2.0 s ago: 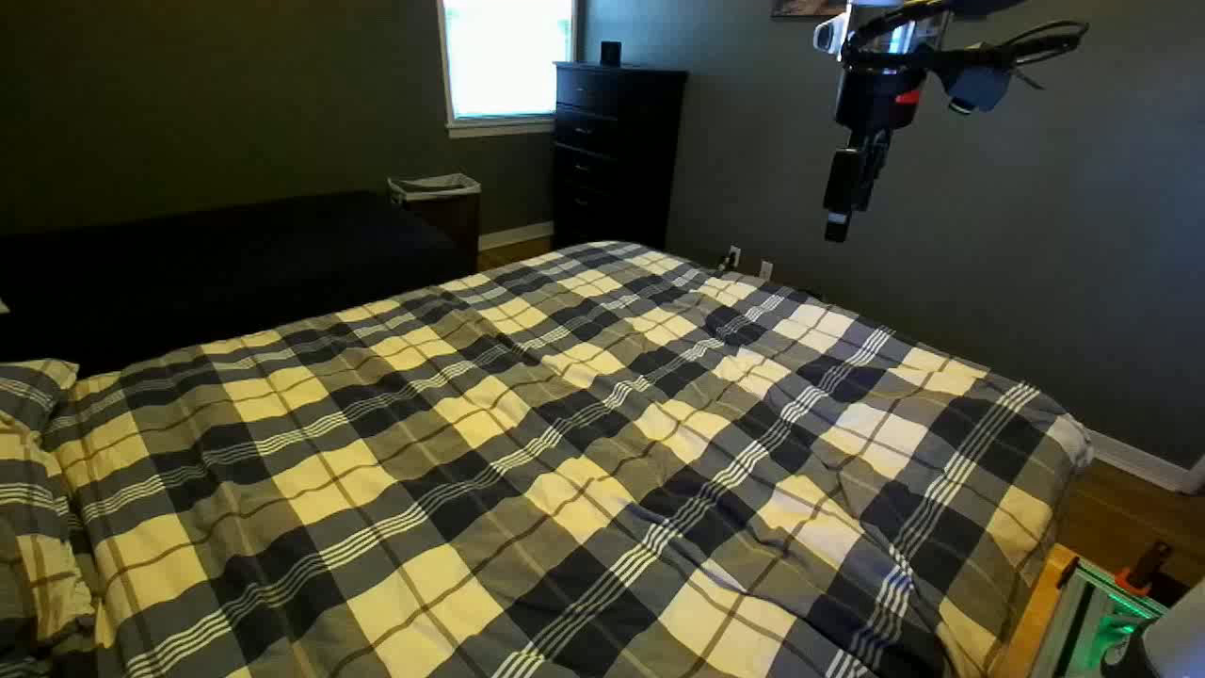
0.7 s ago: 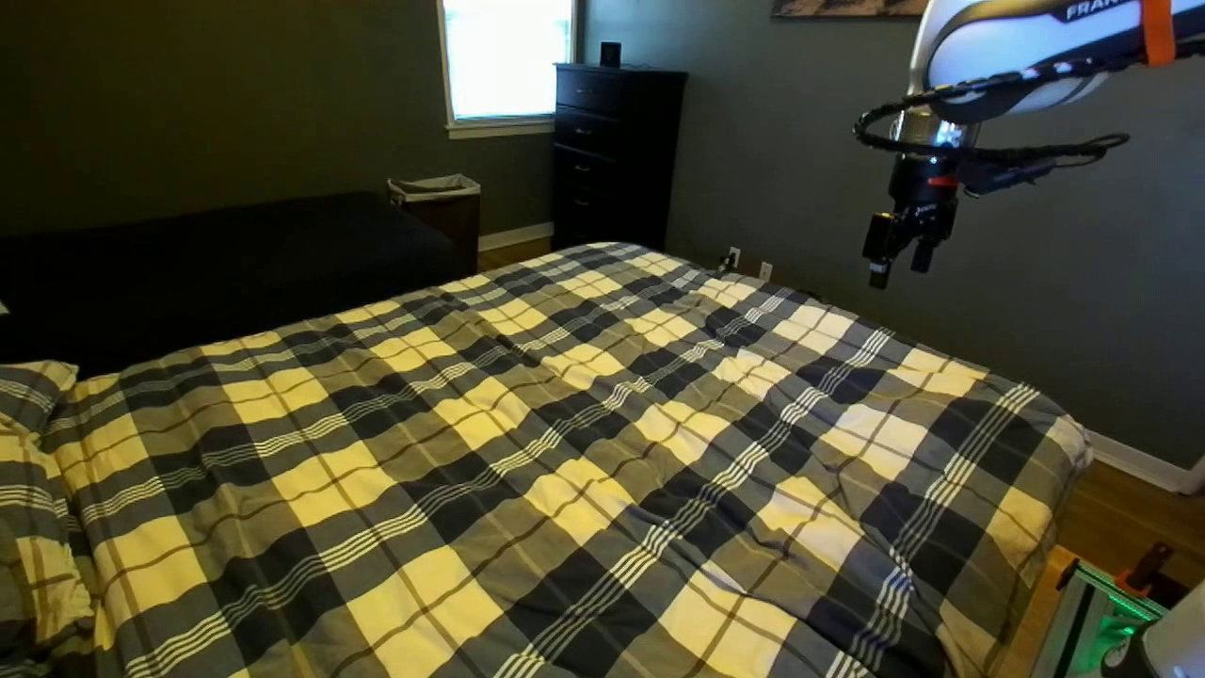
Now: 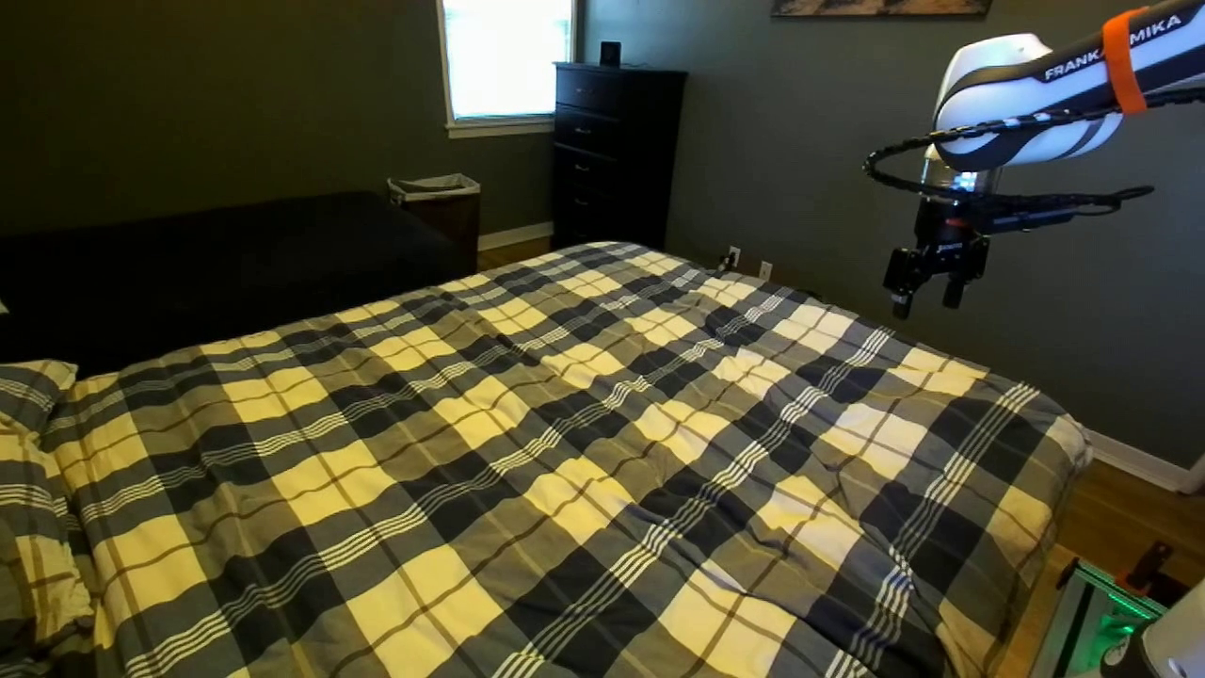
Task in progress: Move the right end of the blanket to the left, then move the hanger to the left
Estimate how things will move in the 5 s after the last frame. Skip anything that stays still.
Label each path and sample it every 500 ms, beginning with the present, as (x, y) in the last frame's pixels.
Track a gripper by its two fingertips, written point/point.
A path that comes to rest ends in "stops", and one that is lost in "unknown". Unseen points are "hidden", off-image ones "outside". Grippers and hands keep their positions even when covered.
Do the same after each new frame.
gripper: (950, 306)/(904, 317) (967, 318)/(918, 326) (998, 361)/(943, 356) (1008, 368)/(952, 360) (1008, 365)/(952, 356) (1024, 398)/(967, 386) (1040, 406)/(984, 392) (1037, 405)/(985, 389) (1006, 407)/(962, 390) (984, 413)/(967, 407) (961, 407)/(960, 406)

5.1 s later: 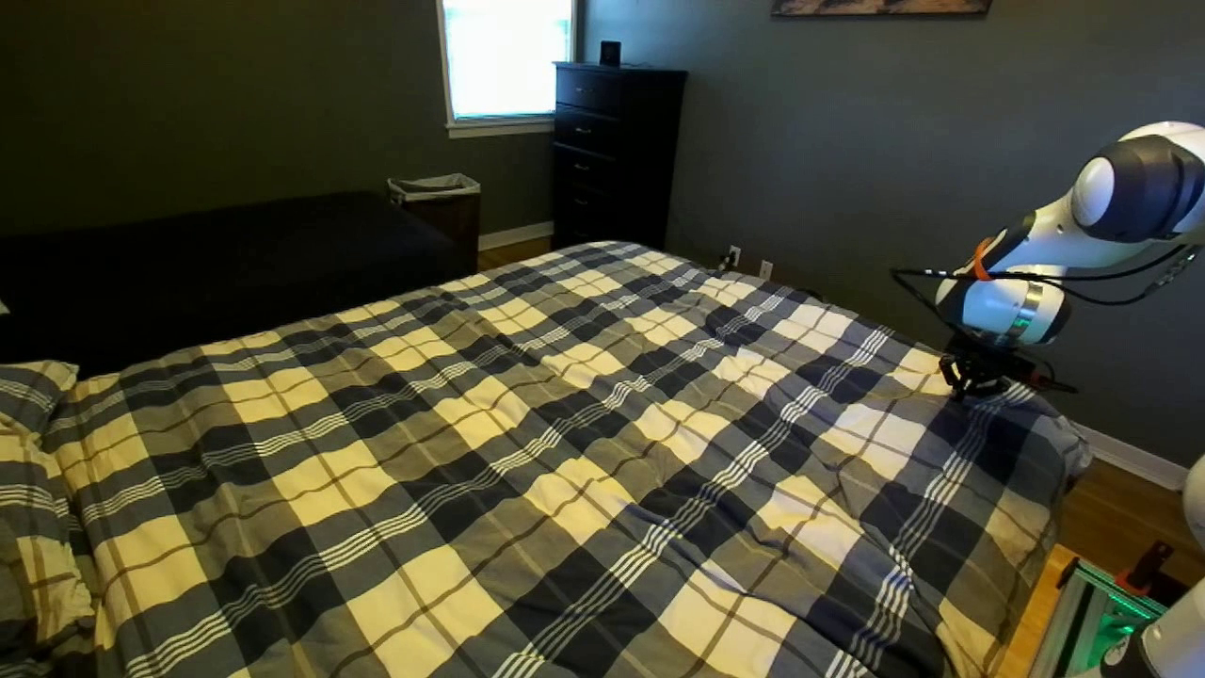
gripper: (959, 405)/(958, 405) (935, 375)/(935, 374) (892, 345)/(892, 345) (854, 332)/(854, 331) (815, 327)/(815, 327) (791, 328)/(791, 328) (791, 330)/(790, 330) (800, 334)/(799, 333) (830, 319)/(820, 315) (882, 306)/(853, 301) (889, 324)/(853, 320)

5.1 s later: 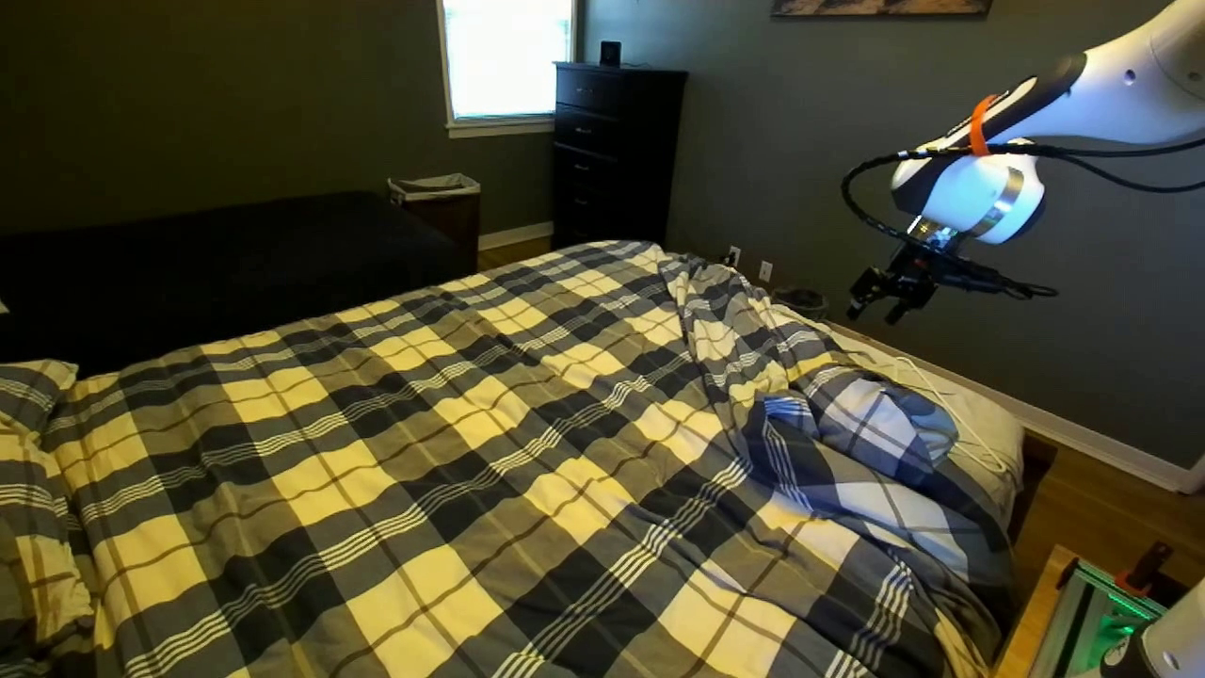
white plastic hanger: (936, 409) (936, 409) (936, 409) (936, 409) (936, 409) (936, 409) (936, 409) (937, 408) (943, 402) (949, 392) (949, 351)
gripper: (889, 323)/(853, 319) (904, 323)/(864, 314) (916, 339)/(876, 328) (924, 358)/(883, 348) (942, 388)/(901, 379) (951, 413)/(910, 407) (945, 419)/(911, 416) (942, 422)/(916, 420) (931, 426)/(923, 425) (933, 416)/(929, 416) (943, 366)/(940, 366)

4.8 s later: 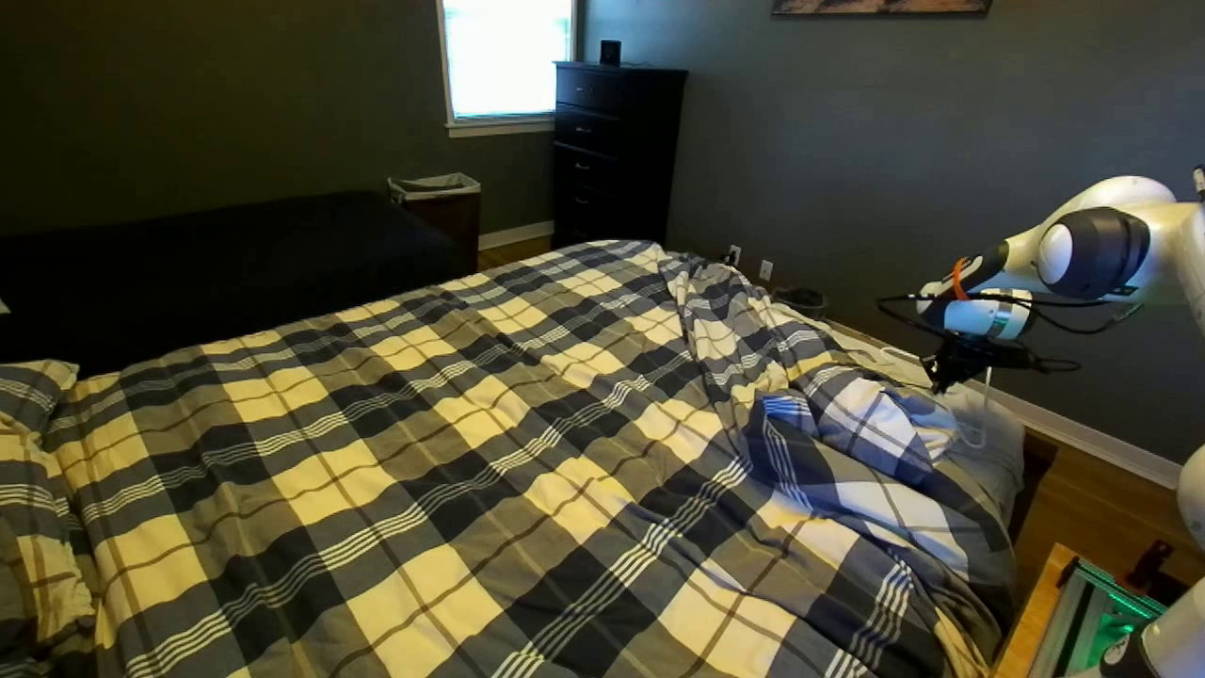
white plastic hanger: (955, 377) (938, 314) (889, 283) (843, 270) (799, 277) (762, 292) (735, 308) (714, 321) (699, 339) (663, 442) (655, 456)
gripper: (942, 393)/(938, 393) (926, 331)/(922, 331) (877, 298)/(874, 298) (835, 279)/(832, 279) (791, 285)/(788, 285) (755, 302)/(753, 302) (731, 319)/(729, 319) (711, 329)/(709, 329) (696, 339)/(694, 340) (699, 344)/(688, 347) (723, 320)/(703, 325)

